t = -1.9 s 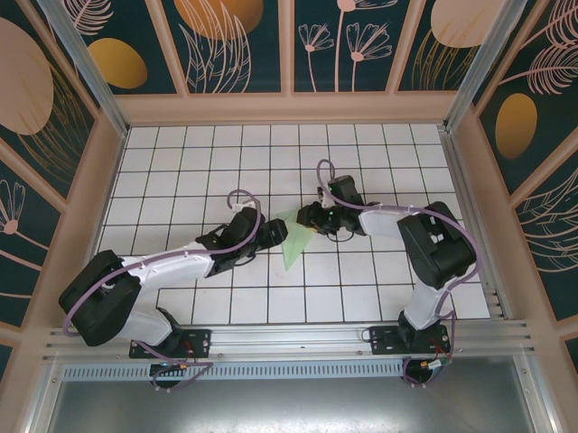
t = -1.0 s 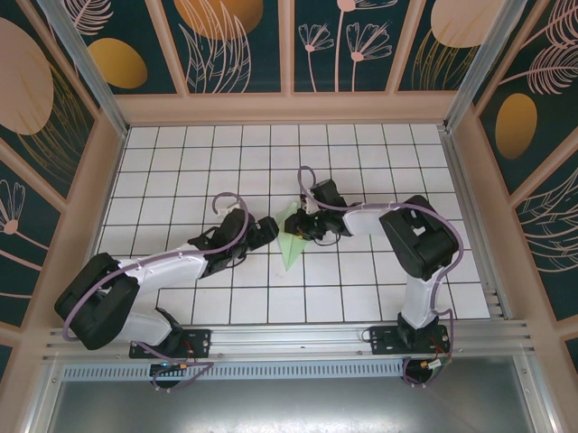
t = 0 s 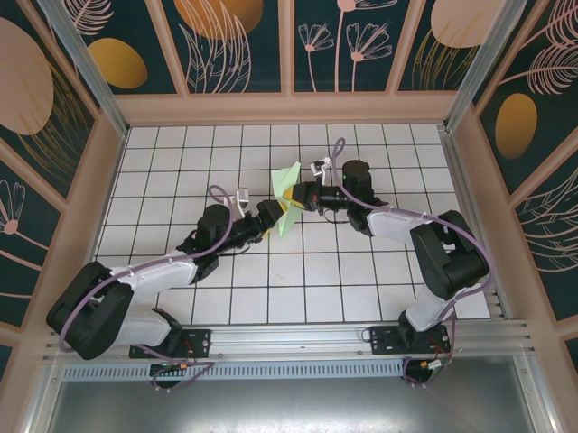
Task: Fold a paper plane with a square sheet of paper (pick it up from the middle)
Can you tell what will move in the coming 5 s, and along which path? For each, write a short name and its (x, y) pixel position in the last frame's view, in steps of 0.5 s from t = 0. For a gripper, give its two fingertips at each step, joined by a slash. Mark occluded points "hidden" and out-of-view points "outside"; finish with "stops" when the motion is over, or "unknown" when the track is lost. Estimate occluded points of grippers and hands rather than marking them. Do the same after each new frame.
light green folded paper: (288, 195) (288, 195) (278, 203) (264, 215) (259, 224) (264, 226) (265, 227) (269, 233) (274, 236) stops
robot's left gripper: (275, 221)/(286, 208) (281, 212)/(283, 208) (271, 209)/(271, 209) (248, 214)/(248, 214) (260, 230)/(278, 231) (228, 222)/(255, 211) (207, 235)/(232, 218) (209, 234)/(233, 217) (221, 234)/(243, 219) (232, 240)/(252, 223) (249, 250)/(264, 237)
robot's right gripper: (285, 195)/(285, 195) (284, 196)/(284, 196) (296, 192)/(305, 200) (315, 189)/(331, 198) (332, 194)/(348, 205) (297, 215)/(308, 219) (257, 232)/(266, 232) (267, 247)/(275, 243) (275, 234)/(285, 232) (277, 242)/(285, 242) (282, 243)/(289, 244)

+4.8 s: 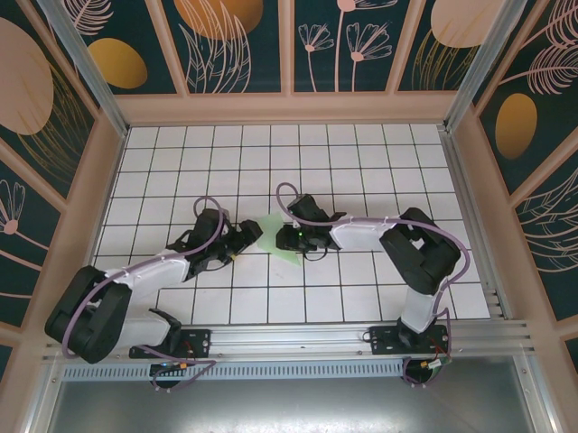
robot's left gripper: (242, 247)/(260, 232) (253, 248)/(266, 236) (258, 247)/(267, 238) (260, 247)/(269, 239) (267, 241)/(271, 236) (272, 237)/(272, 236) (271, 238)/(272, 237) (271, 237)/(272, 237) (265, 236)/(268, 232) (239, 226)/(248, 215) (252, 236)/(258, 229)
robot's right gripper: (280, 243)/(288, 244) (283, 242)/(290, 244) (284, 241)/(290, 244) (284, 241)/(291, 244) (285, 241)/(291, 244) (283, 230)/(297, 229) (281, 244)/(297, 234) (279, 249)/(288, 241) (281, 245)/(284, 242) (280, 241)/(282, 240) (276, 244)/(277, 244)

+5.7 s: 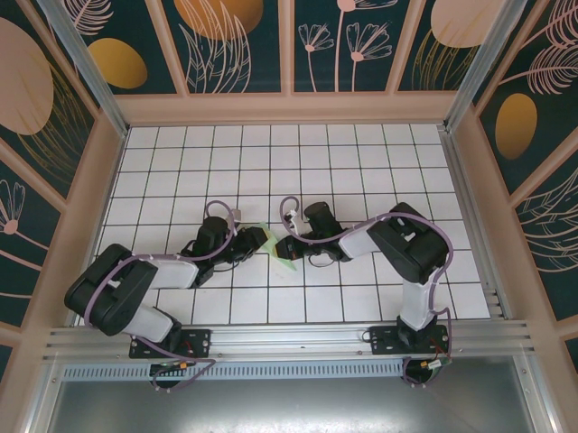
robot's left gripper: (265, 240)/(269, 236) (266, 242)/(270, 239) (266, 244)/(269, 240) (266, 243)/(269, 240) (267, 242)/(270, 239) (268, 236)/(271, 233) (269, 241)/(272, 238) (267, 251)/(270, 248) stops

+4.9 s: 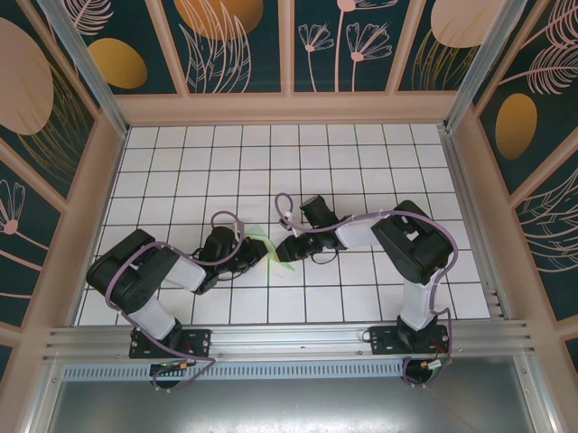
robot's right gripper: (276, 258)/(278, 257) (278, 259)/(281, 258) (281, 259)/(281, 259) (281, 259)/(281, 259) (280, 259)/(281, 259) (283, 260)/(285, 260) (286, 251)/(289, 250) (276, 257)/(277, 257) (279, 259)/(279, 259) (283, 262)/(283, 262) (293, 268)/(294, 268)

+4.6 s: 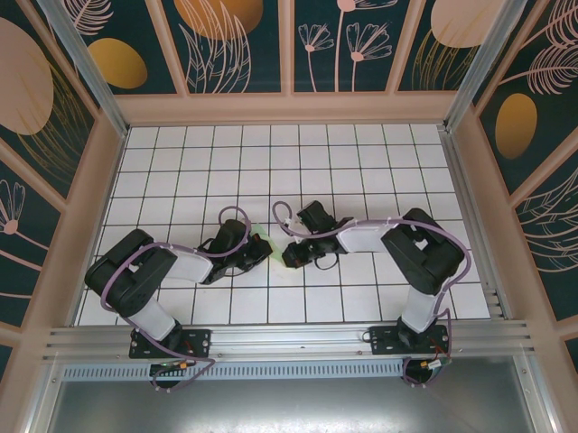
robot's left gripper: (270, 250)/(271, 250) (270, 250)/(271, 250) (271, 250)/(271, 250) (270, 250)/(271, 249) (261, 240)/(264, 239) (256, 239)/(259, 238) (255, 239)/(257, 238) (230, 229)/(232, 227) (239, 222)/(240, 222) (255, 239)/(255, 239) (254, 239)/(255, 239)
robot's right gripper: (285, 263)/(285, 263) (296, 269)/(296, 269) (286, 256)/(287, 256) (282, 259)/(282, 259) (282, 259)/(282, 259) (282, 259)/(282, 259) (282, 260)/(283, 260) (283, 260)/(283, 260) (283, 259)/(283, 259) (283, 259)/(283, 259) (269, 244)/(269, 244)

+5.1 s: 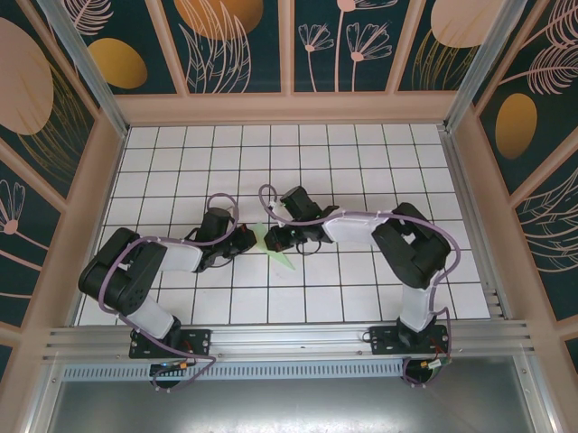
robot's left gripper: (254, 239)/(255, 238) (254, 238)/(255, 238) (256, 238)/(256, 238) (264, 233)/(265, 232) (268, 245)/(269, 245) (243, 232)/(244, 232) (215, 226)/(223, 222) (218, 229)/(240, 218) (248, 235)/(276, 225) (257, 242)/(279, 237) (258, 244)/(273, 240)
robot's right gripper: (266, 245)/(266, 245) (268, 253)/(269, 253) (286, 265)/(286, 265) (286, 265)/(286, 265) (286, 266)/(286, 266) (286, 266)/(287, 266) (289, 267)/(290, 267) (298, 223)/(313, 222) (320, 207)/(344, 209) (325, 203)/(349, 207) (325, 203)/(348, 207)

